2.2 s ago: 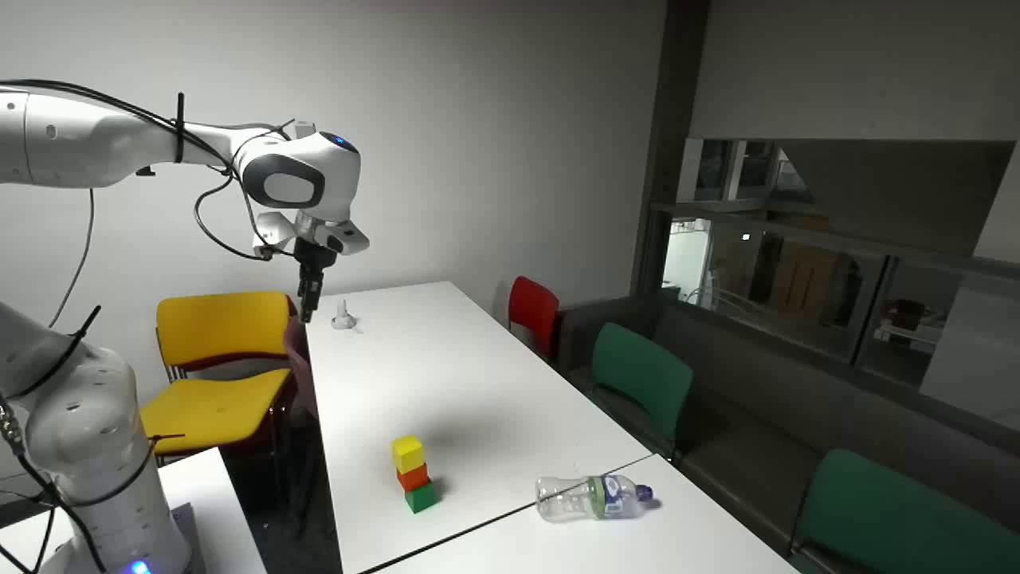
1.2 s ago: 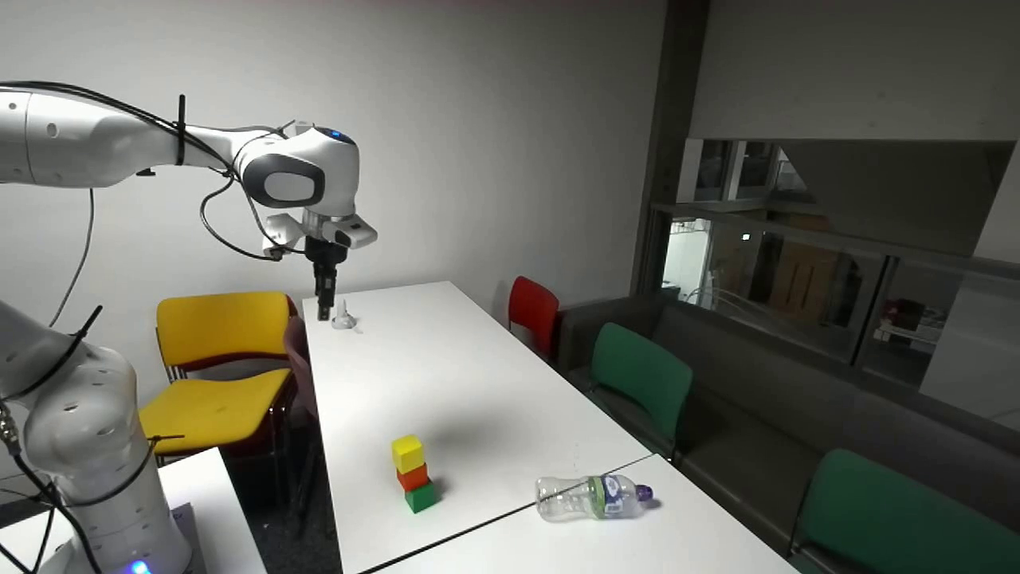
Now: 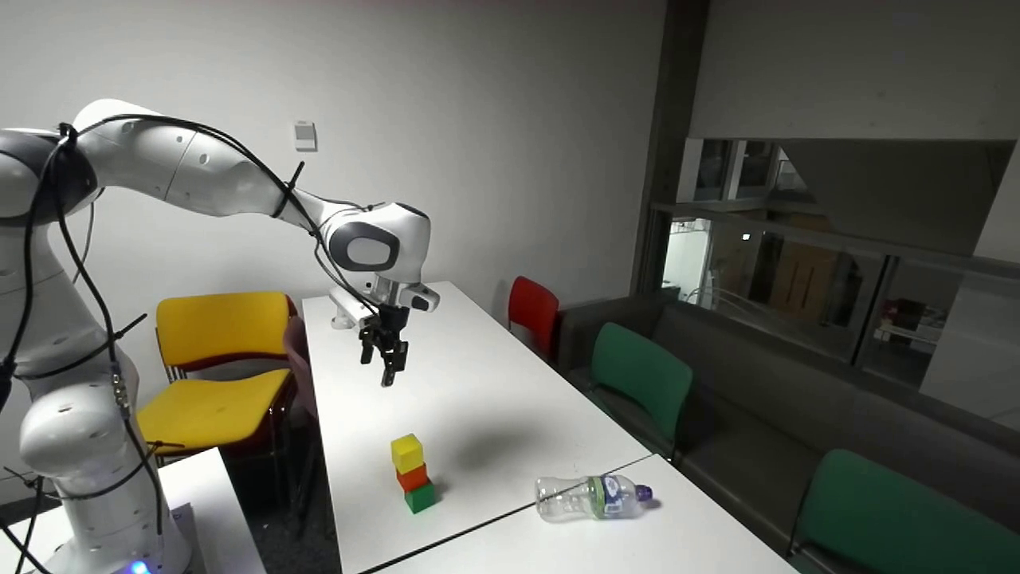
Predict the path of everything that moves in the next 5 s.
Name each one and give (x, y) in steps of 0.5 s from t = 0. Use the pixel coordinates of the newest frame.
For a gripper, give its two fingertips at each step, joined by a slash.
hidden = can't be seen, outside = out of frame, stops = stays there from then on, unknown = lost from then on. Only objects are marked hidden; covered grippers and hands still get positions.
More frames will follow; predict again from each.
gripper: (387, 386)/(368, 365) (392, 386)/(373, 367) (398, 406)/(386, 390) (410, 426)/(392, 409) (424, 435)/(400, 416) (432, 428)/(409, 409) (442, 432)/(423, 413) (436, 452)/(419, 431) (430, 465)/(413, 442) stops

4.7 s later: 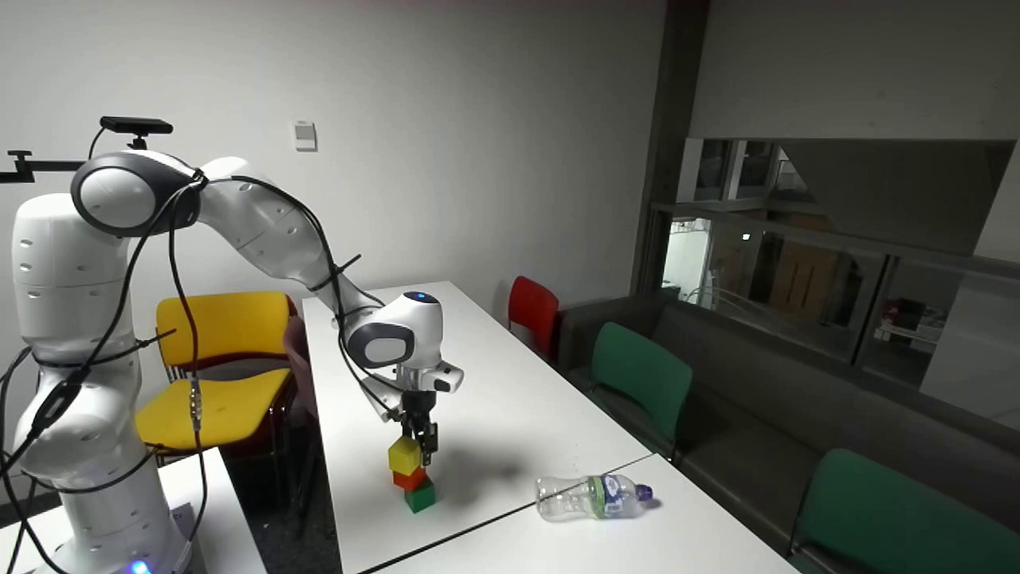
yellow cube: (405, 456) (405, 457) (405, 457) (405, 459) (406, 464) (409, 469) (411, 481) (410, 501) (418, 515) (426, 521) (426, 529)
gripper: (426, 466)/(409, 443) (426, 466)/(408, 444) (423, 466)/(402, 447) (423, 466)/(403, 449) (420, 466)/(406, 454) (424, 472)/(411, 459) (427, 486)/(415, 471) (425, 509)/(414, 491) (434, 523)/(424, 504) (442, 528)/(431, 509) (440, 536)/(428, 517)

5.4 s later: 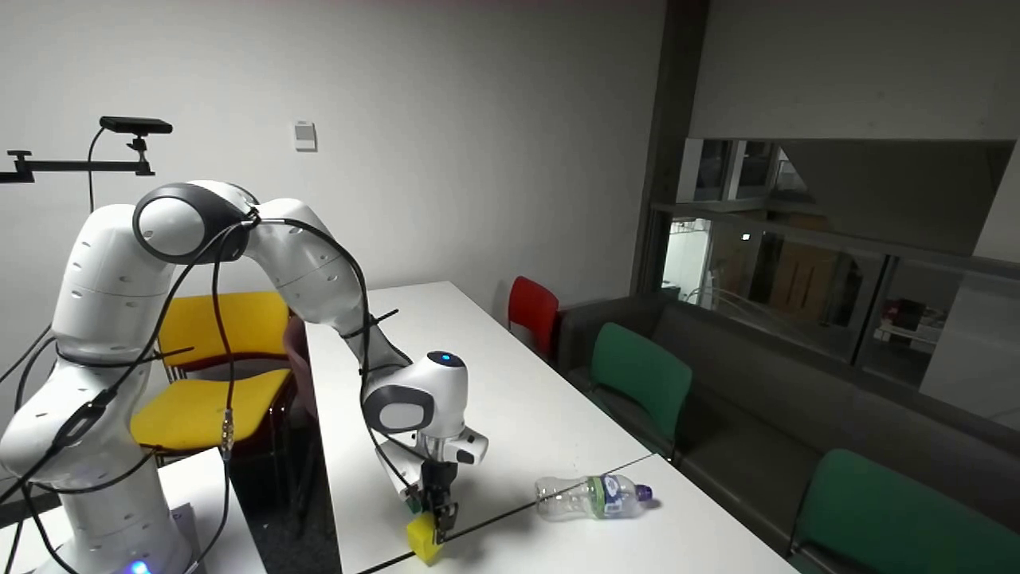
gripper: (440, 542)/(429, 524) (442, 551)/(428, 528) (451, 548)/(431, 518) (462, 537)/(442, 508) (460, 507)/(440, 479) (438, 470)/(415, 449) (422, 443)/(397, 428) (430, 453)/(398, 445) (431, 458)/(394, 452) (435, 451)/(398, 443) (441, 455)/(405, 446)

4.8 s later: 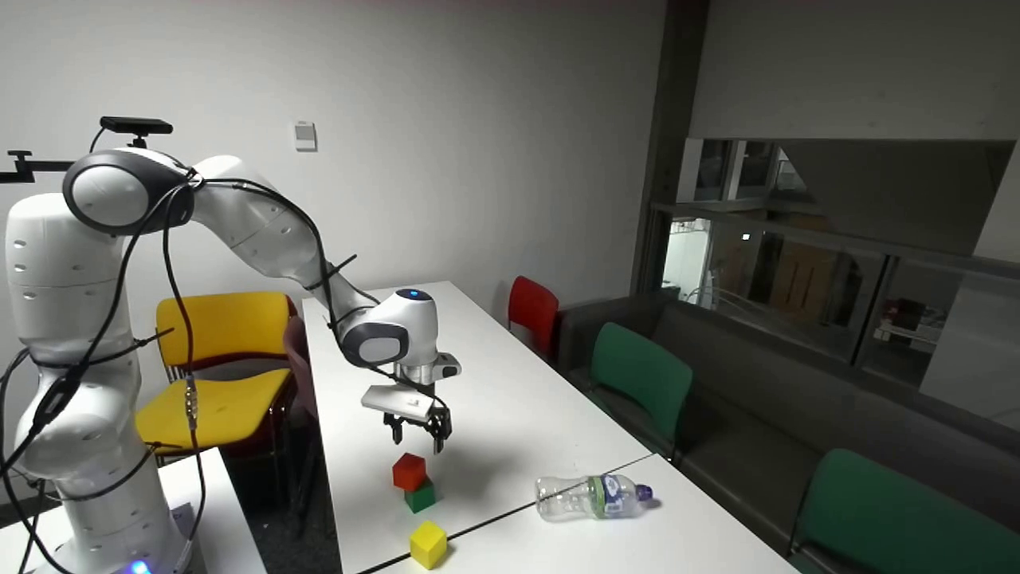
red cube: (410, 472) (410, 472) (410, 472) (411, 473) (418, 466) (426, 445) (429, 429) (431, 429) (436, 427) (441, 426) (446, 428)
gripper: (438, 452)/(402, 443) (441, 461)/(406, 452) (436, 474)/(400, 463) (431, 482)/(403, 473) (433, 478)/(412, 471) (441, 453)/(420, 447) (445, 435)/(424, 431) (442, 435)/(421, 432) (444, 424)/(424, 422) (454, 427)/(435, 425) (458, 436)/(438, 434)

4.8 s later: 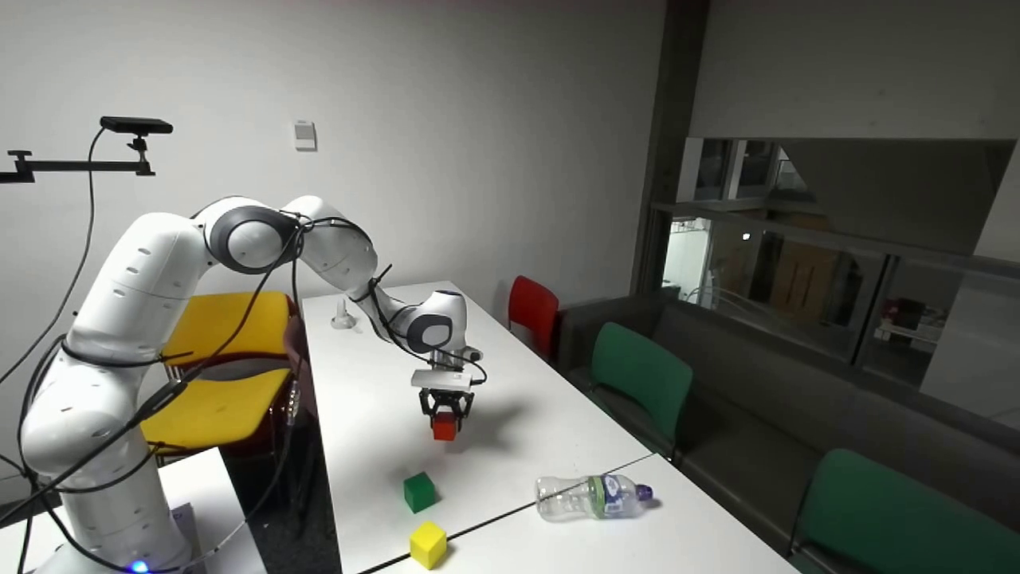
red cube: (445, 426) (448, 433) (451, 439) (454, 445) (456, 450) (457, 454) stops
gripper: (457, 432)/(438, 431) (459, 441)/(440, 439) (464, 447)/(444, 445) (465, 452)/(445, 449) (466, 457)/(447, 453) (469, 460)/(449, 457) (472, 463)/(452, 459) (481, 461)/(460, 459) (479, 468)/(445, 463) (462, 471)/(427, 465) (422, 479)/(392, 462)

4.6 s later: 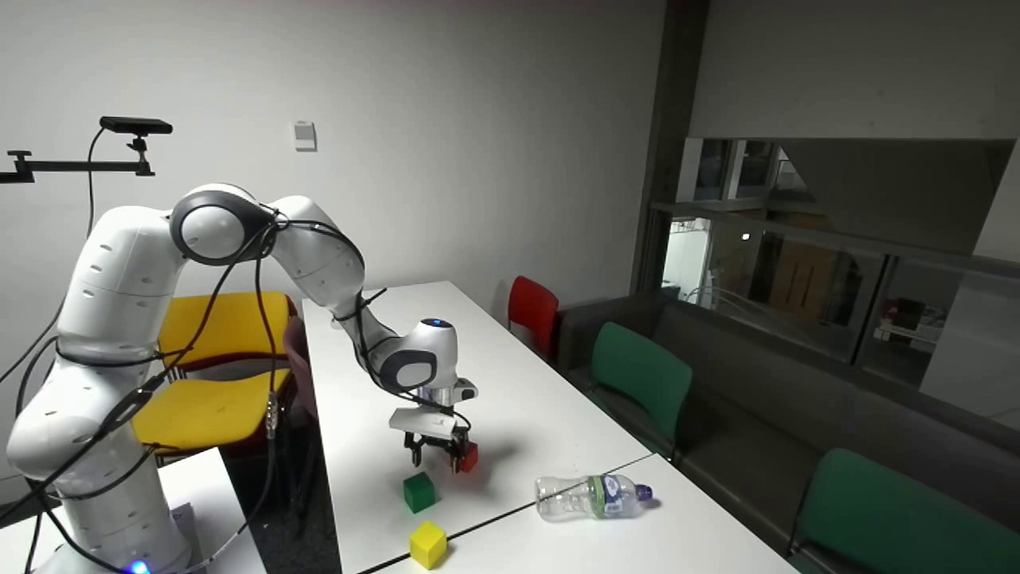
green cube: (419, 493) (419, 493) (419, 493) (419, 493) (419, 493) (419, 493) (419, 493) (418, 489) (424, 471) (434, 445) (436, 431)
gripper: (457, 472)/(422, 466) (414, 478)/(387, 459) (400, 473)/(387, 447) (408, 474)/(402, 448) (428, 482)/(416, 458) (430, 494)/(413, 470) (427, 499)/(411, 475) (426, 498)/(416, 484) (430, 490)/(419, 478) (446, 451)/(432, 444) (451, 426)/(436, 422)

